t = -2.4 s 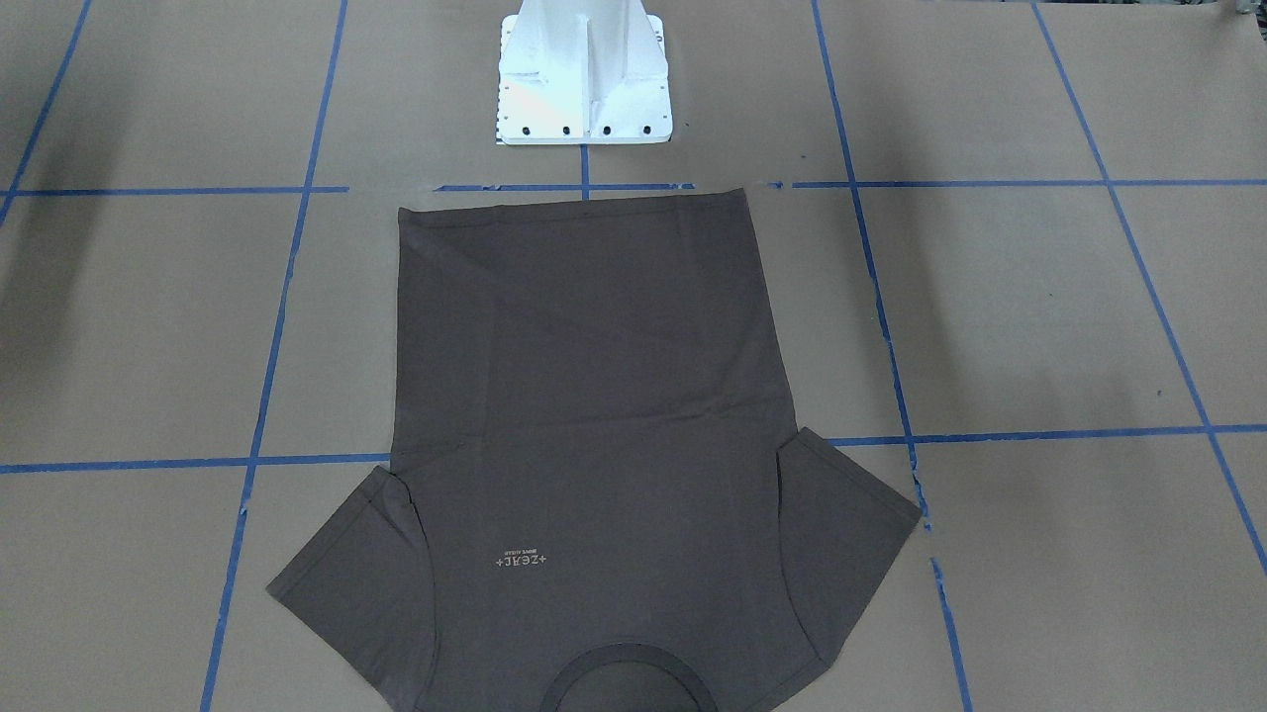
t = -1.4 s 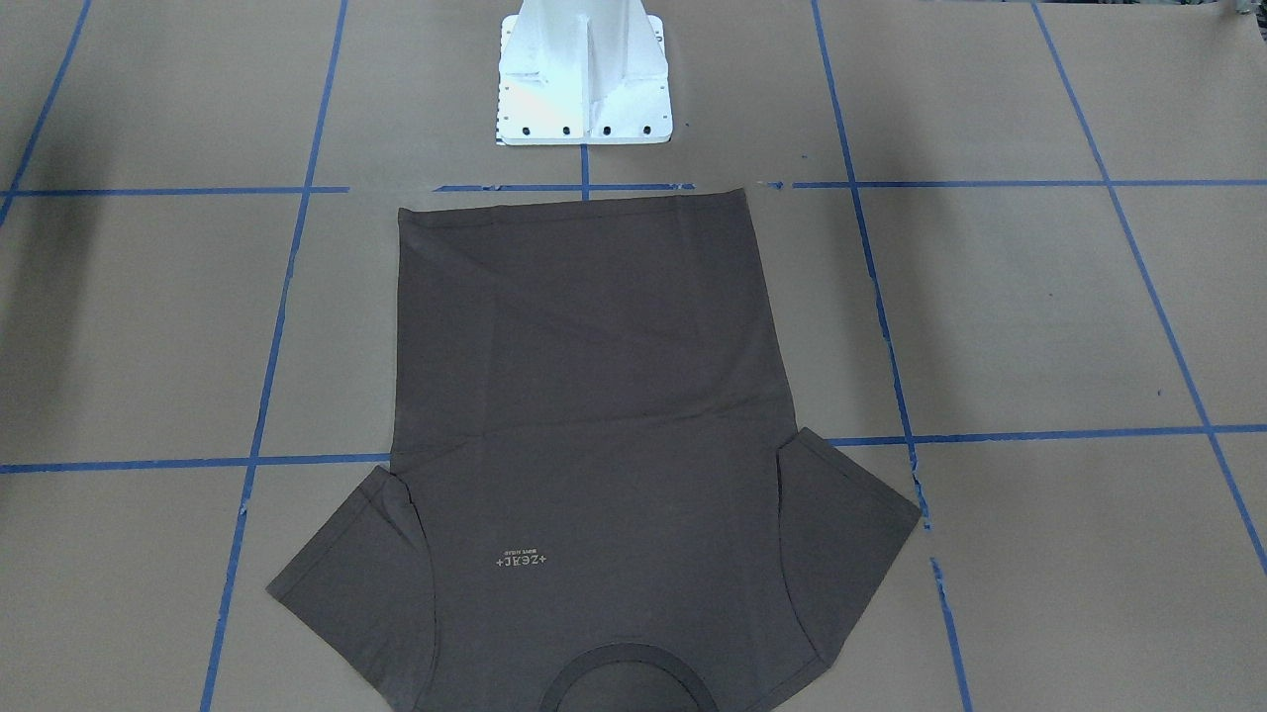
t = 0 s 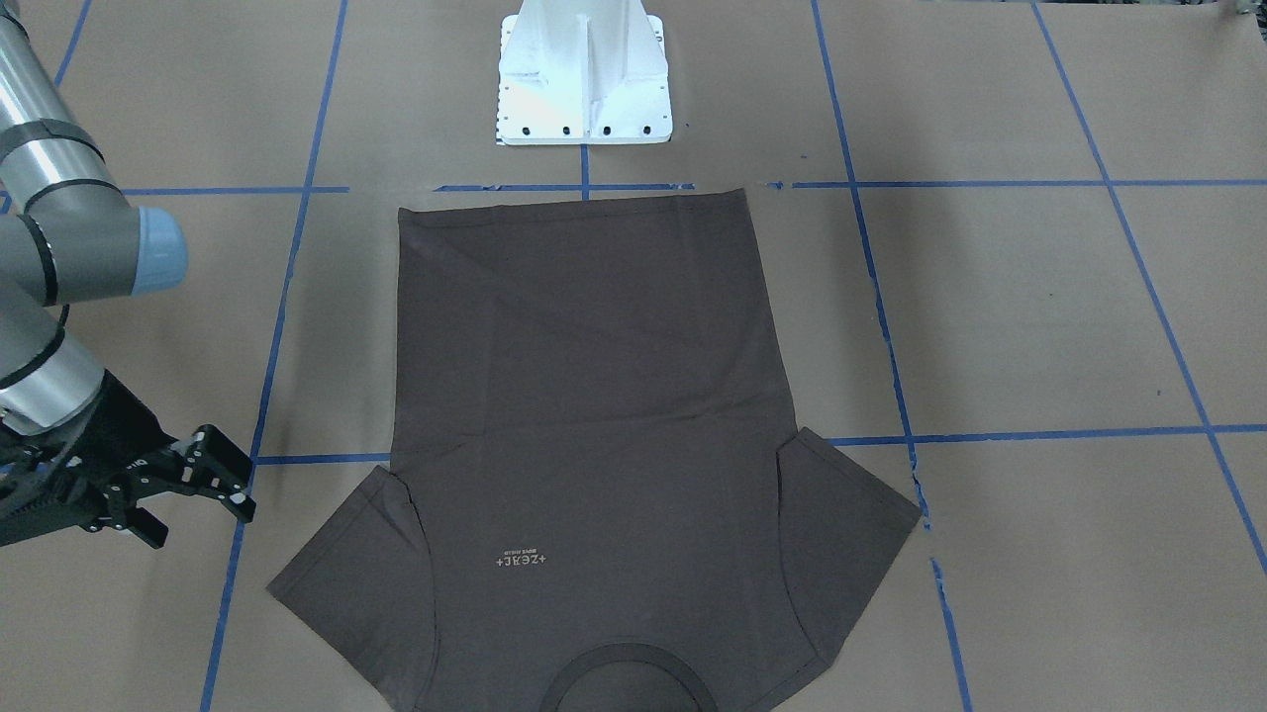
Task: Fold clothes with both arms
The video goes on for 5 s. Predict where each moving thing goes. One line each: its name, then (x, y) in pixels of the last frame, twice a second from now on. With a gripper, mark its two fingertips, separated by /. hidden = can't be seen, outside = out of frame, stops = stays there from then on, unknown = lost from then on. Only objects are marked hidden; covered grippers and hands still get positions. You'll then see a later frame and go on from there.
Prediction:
robot's left gripper: outside outside outside outside outside outside outside outside outside outside/(1246, 284) (1176, 420)/(1098, 399)
robot's right gripper: (245, 515)/(163, 538) (291, 557)/(225, 573) (300, 569)/(246, 579) (308, 577)/(260, 584) (306, 580)/(265, 585) (295, 586)/(294, 587) (381, 576)/(379, 576) (498, 535)/(495, 535) (537, 532)/(469, 533) (416, 521)/(324, 538) (160, 468)/(54, 502)

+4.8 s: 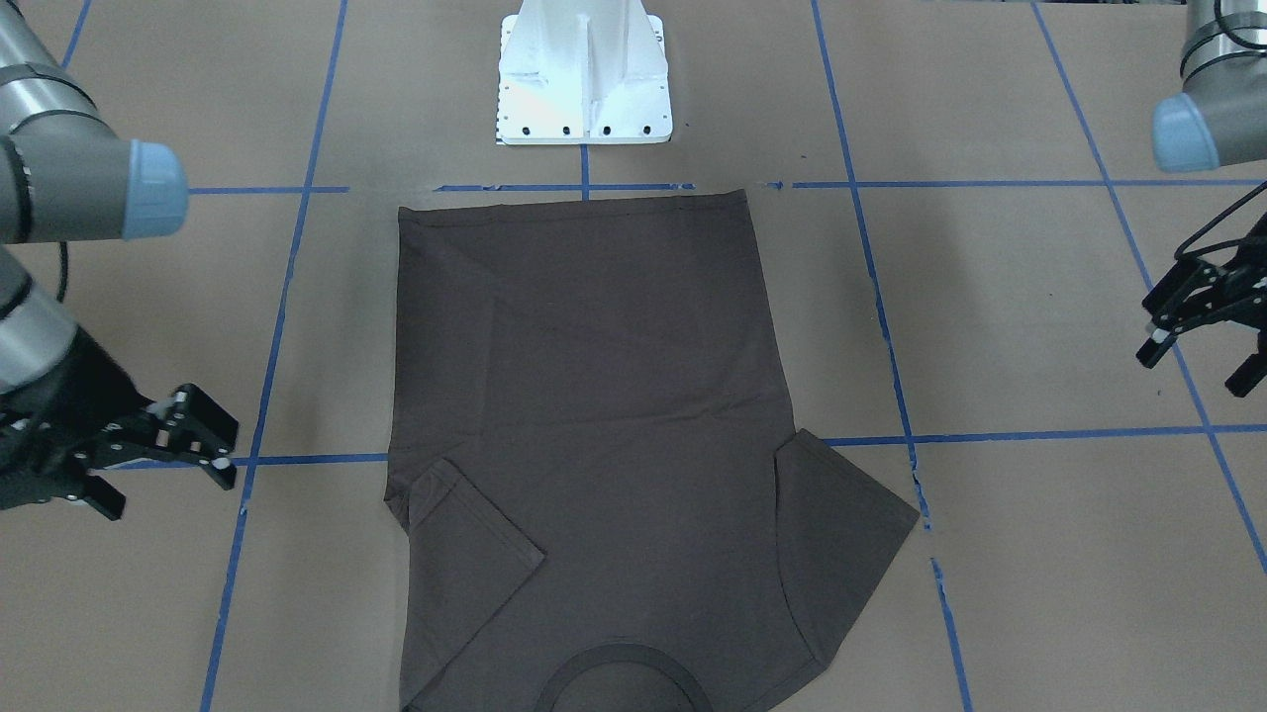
robot's left gripper: (1229, 389)/(1145, 362) (1063, 476)/(1012, 470) (967, 524)/(935, 525) (940, 527)/(910, 529) (925, 520)/(895, 521) (920, 515)/(891, 516) (920, 515)/(894, 516) (896, 517)/(895, 517) (837, 530)/(836, 530) (747, 517)/(746, 517) (752, 496)/(705, 502)
robot's right gripper: (235, 484)/(132, 512) (92, 453)/outside (83, 453)/outside (82, 454)/outside (79, 454)/outside (78, 452)/outside (77, 451)/outside (77, 451)/outside (77, 451)/outside (77, 451)/outside (93, 448)/outside

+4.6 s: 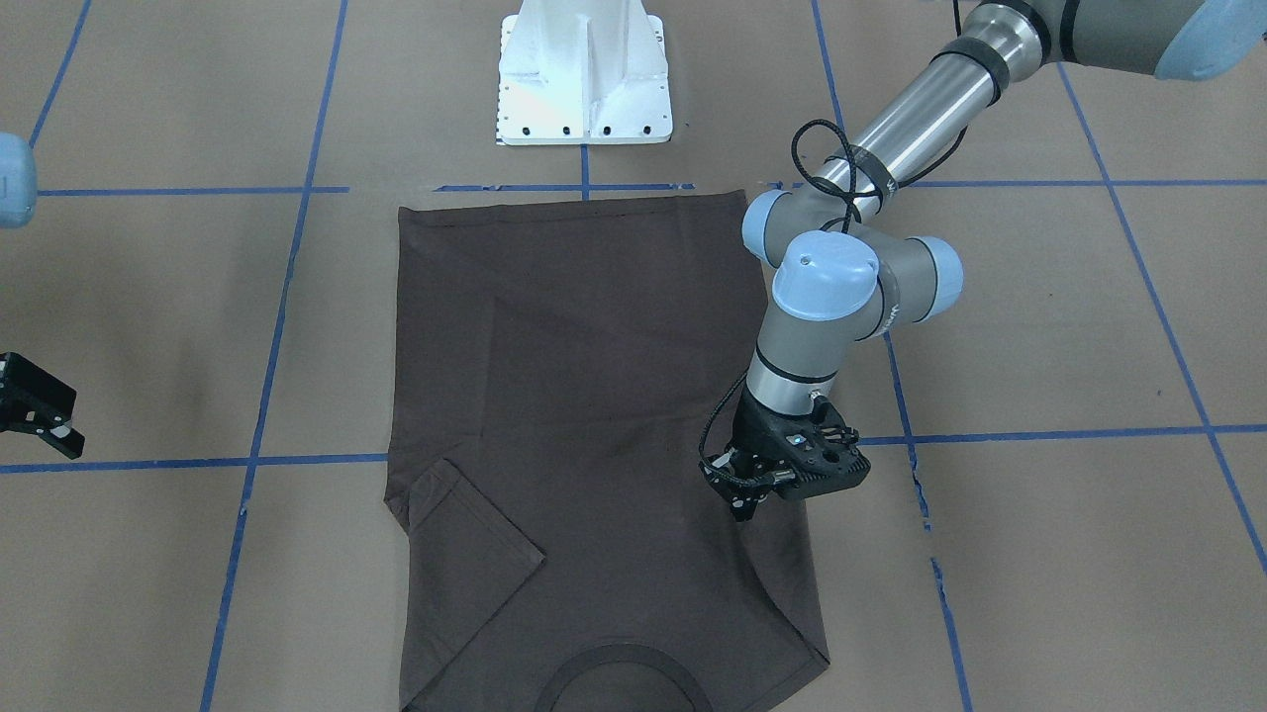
robot's left gripper: (743, 515)/(742, 515) (755, 490)/(699, 496) (763, 379)/(694, 376) (748, 268)/(687, 262) (751, 210)/(708, 209) (754, 204)/(722, 206) (752, 201)/(722, 202) (749, 201)/(723, 202) (739, 201)/(732, 202) stops
robot's right gripper: (77, 451)/outside (103, 445)/outside (293, 369)/(207, 380) (399, 239)/(329, 245) (376, 196)/(312, 206) (390, 201)/(325, 209) (394, 202)/(329, 209) (394, 202)/(329, 209) (394, 202)/(329, 209) (397, 201)/(335, 207) (422, 218)/(372, 221)

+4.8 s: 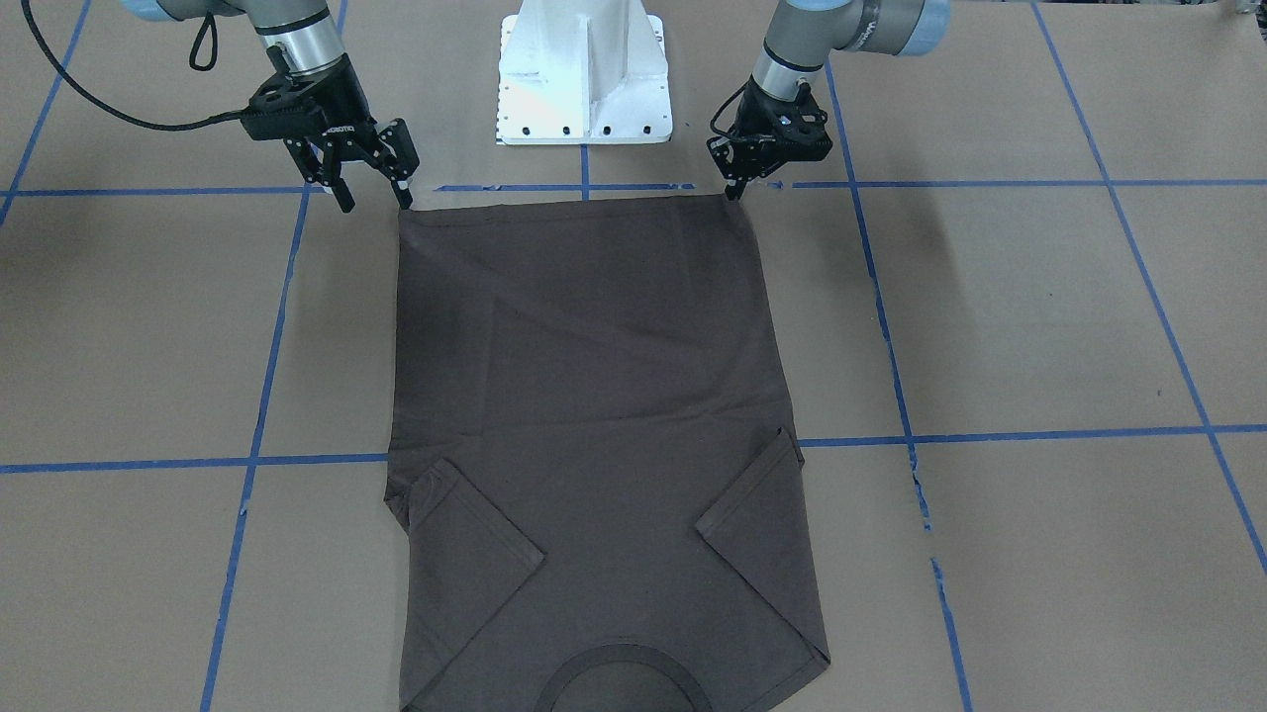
dark brown T-shirt: (600, 467) (600, 467) (600, 467) (600, 467) (599, 465) (597, 460) (596, 439) (597, 349) (599, 323) (602, 365) (604, 389)
robot's left gripper: (732, 199)/(731, 199) (731, 197)/(730, 197) (731, 197)/(730, 197) (732, 198)/(731, 198) (732, 199)/(731, 199) (732, 199)/(731, 199) (728, 159)/(727, 159) (752, 29)/(750, 29) (766, 114)/(765, 114) (821, 231)/(819, 231) (818, 357)/(817, 357)
robot's right gripper: (408, 208)/(352, 211) (443, 235)/(400, 237) (430, 236)/(391, 236) (425, 227)/(389, 227) (424, 223)/(392, 223) (412, 220)/(410, 220) (404, 166)/(403, 166) (395, 70)/(393, 70) (405, 106)/(404, 106) (397, 239)/(395, 239) (394, 384)/(392, 383)

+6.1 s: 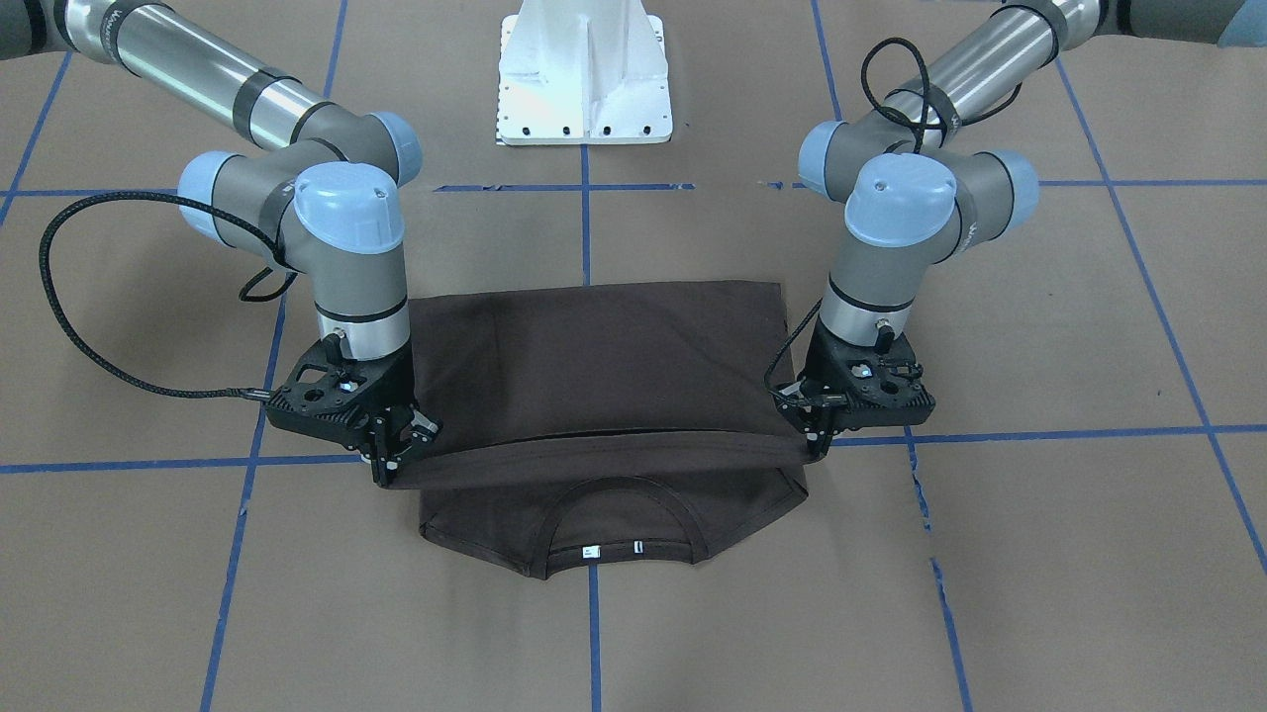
dark brown T-shirt: (606, 417) (606, 417) (606, 417) (606, 417) (606, 417) (606, 417) (606, 417) (606, 417) (639, 432) (679, 450) (703, 469)
robot's left gripper: (818, 450)/(817, 450) (822, 455)/(821, 455) (837, 443)/(803, 442) (868, 343)/(796, 333) (832, 294)/(779, 292) (805, 306)/(768, 305) (786, 301)/(754, 301) (780, 300)/(760, 300) (783, 302)/(781, 302) (886, 390)/(884, 390) (931, 549)/(928, 549)
robot's right gripper: (387, 479)/(385, 479) (385, 484)/(383, 484) (422, 481)/(375, 472) (447, 448)/(366, 443) stops

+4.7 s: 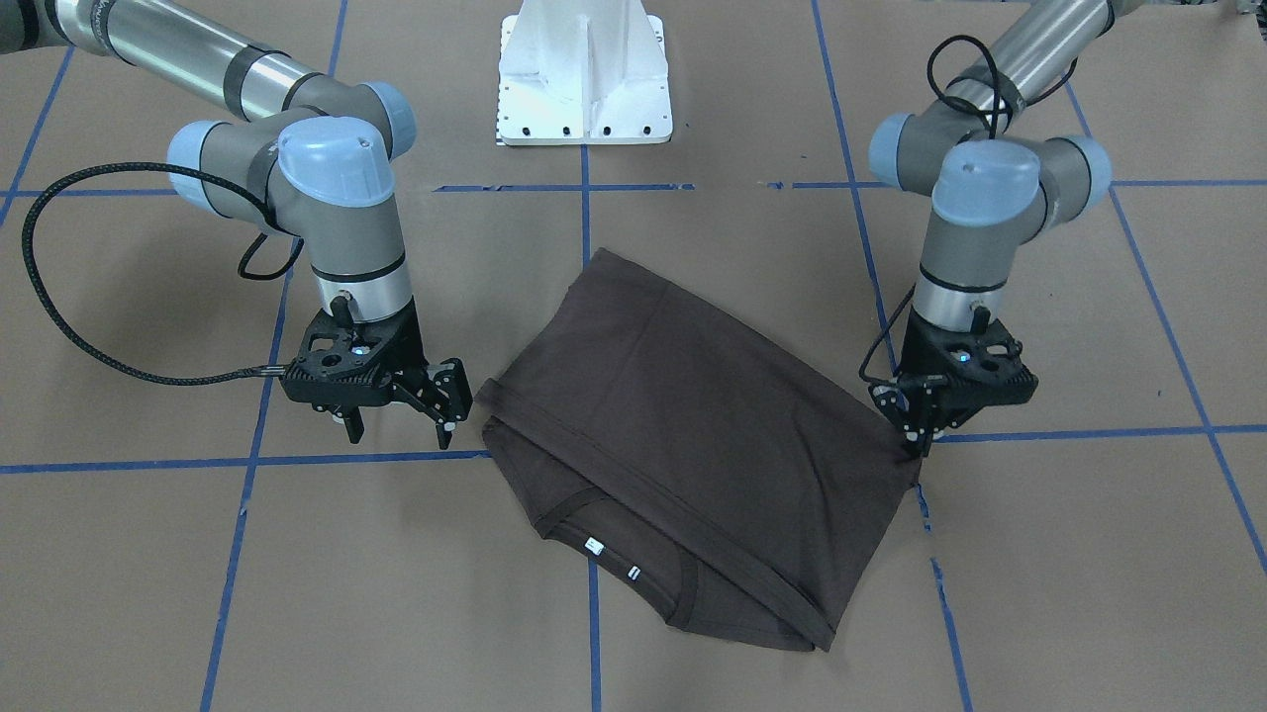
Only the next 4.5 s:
dark brown T-shirt: (695, 457) (709, 478) (723, 498) (734, 514) stops
robot's left gripper: (916, 451)/(914, 451) (941, 598)/(937, 598) (959, 580)/(901, 575) (953, 530)/(872, 517) stops
robot's right gripper: (443, 444)/(362, 439) (444, 442)/(363, 437) (472, 440)/(397, 432) (563, 447)/(517, 440) (572, 450)/(534, 444) (559, 454)/(523, 448) (559, 453)/(526, 447) (562, 450)/(529, 444) (560, 447)/(535, 443) (546, 445)/(546, 445)

